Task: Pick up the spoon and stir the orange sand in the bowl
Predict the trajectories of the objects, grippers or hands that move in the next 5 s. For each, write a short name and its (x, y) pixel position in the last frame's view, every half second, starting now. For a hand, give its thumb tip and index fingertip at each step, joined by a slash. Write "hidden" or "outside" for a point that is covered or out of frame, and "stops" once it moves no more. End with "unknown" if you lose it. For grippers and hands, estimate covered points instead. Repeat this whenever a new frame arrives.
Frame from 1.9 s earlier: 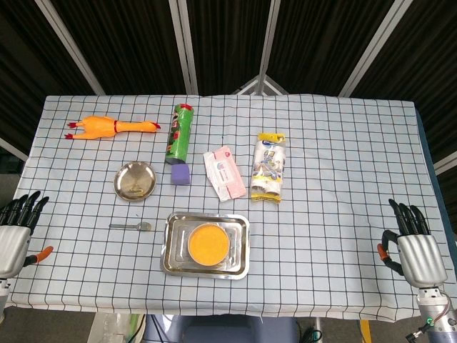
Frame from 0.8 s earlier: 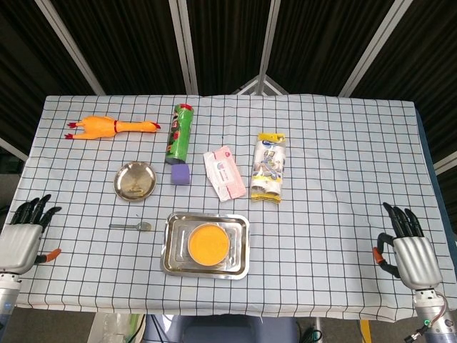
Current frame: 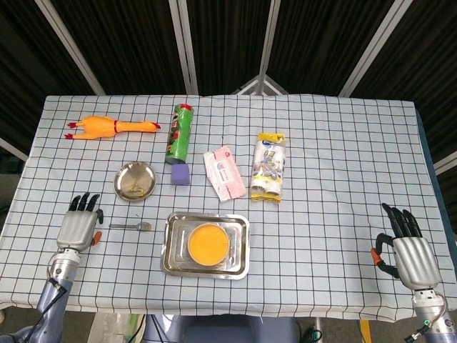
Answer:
clear spoon: (132, 227) (132, 227) (132, 227) (132, 227) (135, 229) (146, 226) (186, 229) (204, 232) stops
left hand: (101, 232)/(101, 222) (111, 230)/(113, 222) (116, 229)/(118, 224) (117, 230)/(119, 225) (121, 229)/(123, 225) (132, 224)/(134, 220) (171, 226)/(174, 220) (190, 228)/(193, 223) (188, 228)/(190, 223) (180, 227)/(183, 222) (187, 228)/(189, 223)
right hand: (373, 249)/(378, 253) (371, 249)/(376, 252) (371, 249)/(376, 252) (370, 249)/(376, 252) (371, 249)/(376, 252) (373, 247)/(378, 251) (379, 243)/(385, 247) stops

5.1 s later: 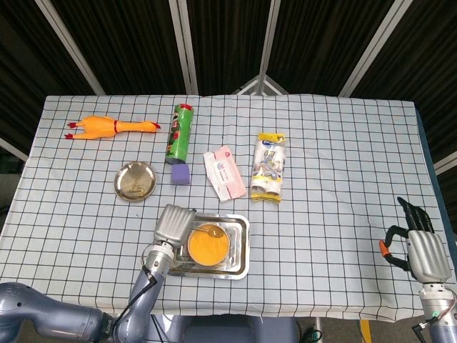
clear spoon: (204, 230) (204, 230) (206, 230) (206, 232) (207, 232) (206, 230) (214, 231) (209, 230) (206, 231) (202, 225) (206, 232)
left hand: (189, 228)/(191, 223) (191, 229)/(193, 224) (193, 228)/(195, 224) (194, 228)/(196, 223) (196, 227)/(199, 222) (201, 225)/(206, 220) (211, 224)/(220, 222) (206, 222)/(216, 219) (204, 223)/(213, 221) (199, 217)/(209, 215) (204, 224)/(213, 222)

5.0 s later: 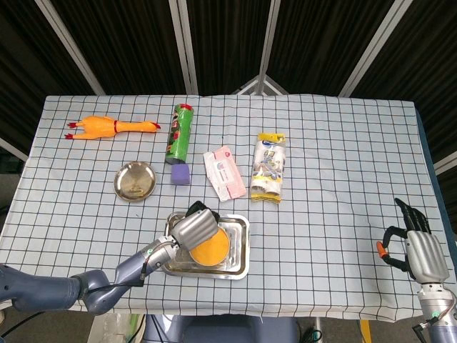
clear spoon: (206, 232) (210, 238) (203, 234) (209, 233) (214, 239) (211, 241) (215, 248) (207, 235) (212, 238) (212, 238) (207, 233)
left hand: (204, 224)/(213, 222) (207, 230)/(216, 229) (200, 226)/(210, 225) (206, 224)/(216, 223) (210, 230)/(221, 230) (207, 233)/(218, 233) (212, 239)/(223, 241) (204, 227)/(214, 227) (208, 230)/(218, 231) (208, 230)/(218, 230) (204, 224)/(214, 224)

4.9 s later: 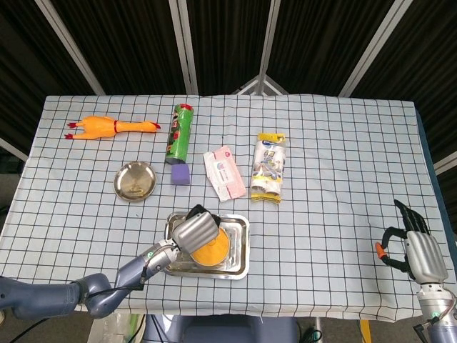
clear spoon: (208, 234) (206, 229) (207, 234) (215, 239) (214, 238) (211, 238) (213, 237) (213, 237) (210, 238) (207, 235) (182, 207)
left hand: (204, 225)/(214, 224) (203, 221)/(213, 220) (205, 224)/(215, 226) (212, 230)/(223, 233) (210, 229)/(221, 232) (206, 228)/(218, 233) (206, 227)/(221, 233) (206, 224)/(221, 234) (203, 225)/(219, 235) (199, 223)/(216, 232) (176, 199)/(186, 201)

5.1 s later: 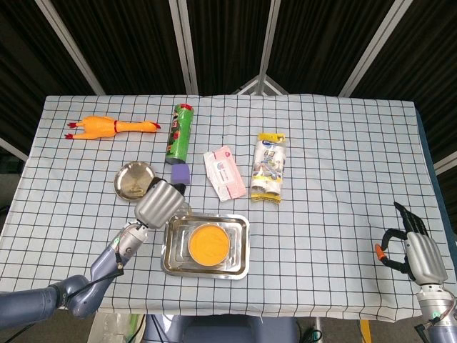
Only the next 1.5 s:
clear spoon: (176, 201) (135, 185) (122, 184) (122, 185)
left hand: (171, 194)/(179, 193) (127, 178)/(132, 174) (113, 178)/(116, 174) (112, 180)/(115, 175)

